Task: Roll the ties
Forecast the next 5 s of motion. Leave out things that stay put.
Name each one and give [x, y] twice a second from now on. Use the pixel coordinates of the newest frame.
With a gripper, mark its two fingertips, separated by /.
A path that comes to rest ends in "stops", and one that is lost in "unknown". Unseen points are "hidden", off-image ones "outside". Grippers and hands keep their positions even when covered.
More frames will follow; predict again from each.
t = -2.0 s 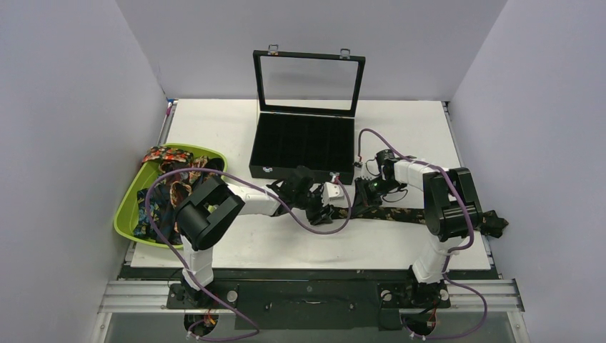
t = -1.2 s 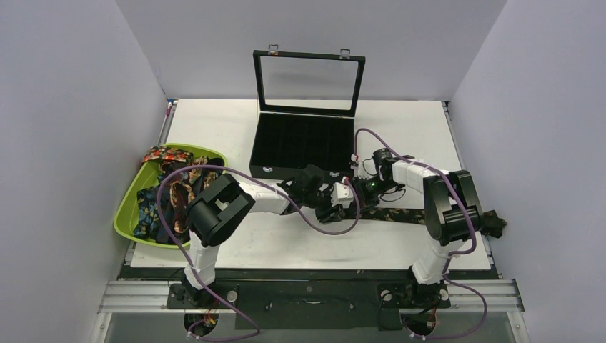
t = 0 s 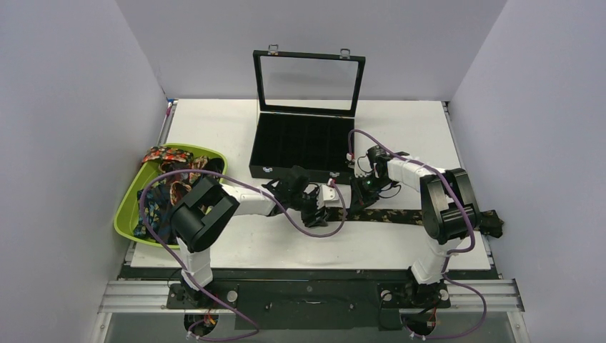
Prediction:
robot's left gripper: [327, 212]/[328, 224] [334, 204]/[336, 213] [333, 203]/[336, 217] [329, 211]/[331, 219] [330, 213]/[331, 220] [345, 206]/[346, 212] [346, 210]/[347, 215] [346, 211]/[347, 216] [346, 210]/[346, 216] [339, 197]/[341, 219] [345, 206]/[348, 227]

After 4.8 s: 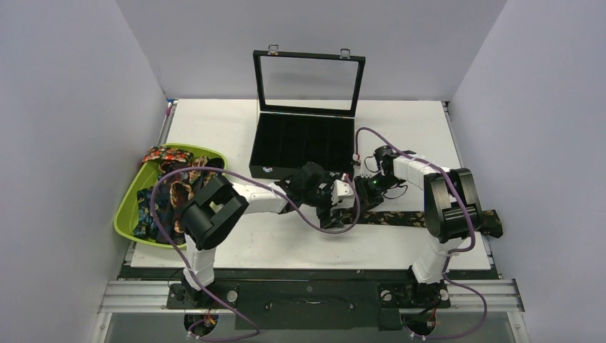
robot's left gripper: [342, 202]/[344, 226] [345, 211]/[346, 218] [343, 207]/[346, 226] [345, 210]/[346, 217] [346, 210]/[347, 218] [340, 212]/[342, 229] [332, 206]/[337, 224] [352, 203]/[353, 212] [353, 211]/[354, 217] stops

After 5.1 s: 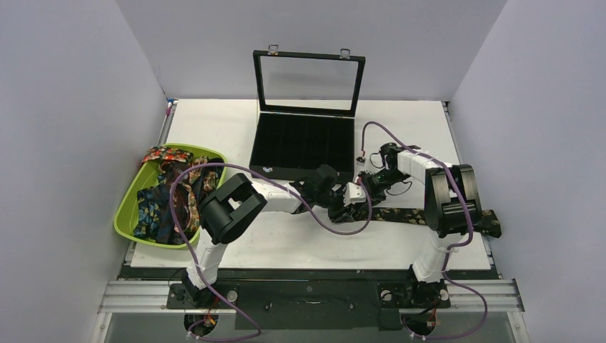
robot's left gripper: [353, 210]/[354, 220] [351, 203]/[354, 224] [351, 210]/[353, 218] [340, 212]/[342, 227] [336, 205]/[341, 224] [356, 205]/[358, 214] [356, 211]/[358, 218] [355, 211]/[356, 219] [355, 212]/[356, 219] stops

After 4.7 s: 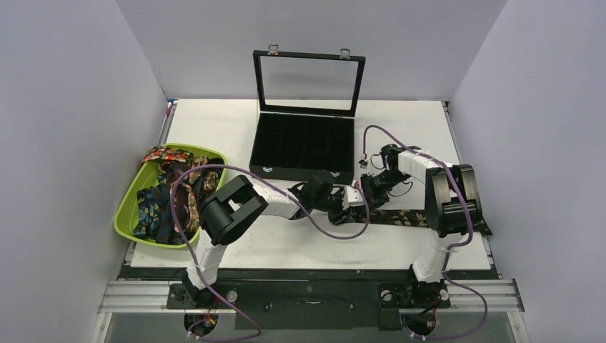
dark floral tie: [412, 218] [413, 218] [407, 216] [402, 214] stops
robot's left gripper: [353, 211]/[354, 221] [352, 208]/[354, 227] [354, 211]/[356, 219] [336, 212]/[338, 219] stops
robot's right gripper: [359, 213]/[361, 213] [363, 213]/[364, 213] [360, 212]/[361, 212] [355, 208]/[360, 207] [412, 219]/[417, 218] [416, 215]/[422, 213] [365, 199]/[375, 200] [340, 202]/[348, 204] [341, 207]/[345, 208] [344, 209]/[351, 212] [348, 215]/[350, 215]

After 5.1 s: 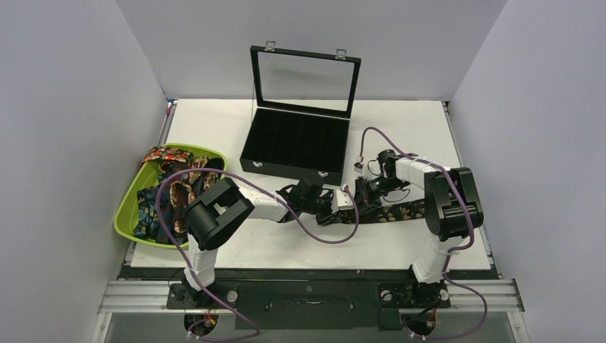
robot's left gripper: [341, 214]/[341, 221] [341, 214]/[341, 221] [341, 214]/[342, 222] [338, 210]/[340, 228] [340, 209]/[346, 228] [343, 217]/[345, 222] [333, 205]/[336, 209] [334, 205]/[335, 210] [335, 206]/[336, 212] [335, 211]/[335, 216] [335, 211]/[335, 217]
robot's right gripper: [349, 216]/[350, 216] [346, 212]/[356, 213] [347, 211]/[348, 212] [350, 217]/[351, 217] [349, 221]/[350, 221] [351, 215]/[357, 215] [351, 215]/[355, 215] [349, 207]/[352, 208] [350, 210]/[353, 211] [347, 207]/[355, 209] [336, 204]/[345, 206]

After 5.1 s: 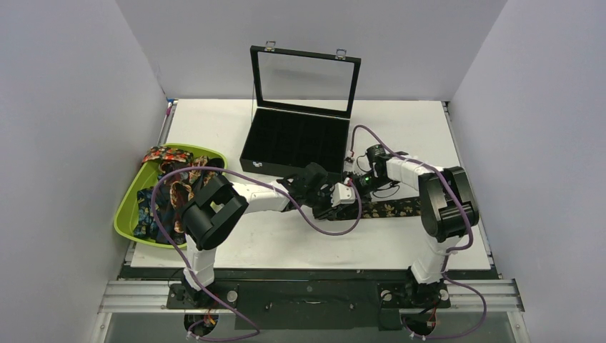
robot's left gripper: [335, 210]/[335, 217] [331, 205]/[333, 222] [330, 198]/[335, 221] [344, 204]/[348, 218] [345, 209]/[347, 216] [345, 210]/[347, 217] [338, 204]/[343, 220] [341, 202]/[347, 223] [355, 207]/[357, 217] [345, 213]/[346, 221] [344, 213]/[346, 221]
robot's right gripper: [336, 209]/[343, 211] [342, 213]/[343, 213] [349, 213]/[350, 214] [349, 213]/[350, 214] [349, 199]/[359, 202] [343, 210]/[348, 211] [355, 211]/[356, 211] [358, 213]/[360, 213] [358, 213]/[359, 213] [356, 182]/[364, 183] [344, 210]/[352, 211]

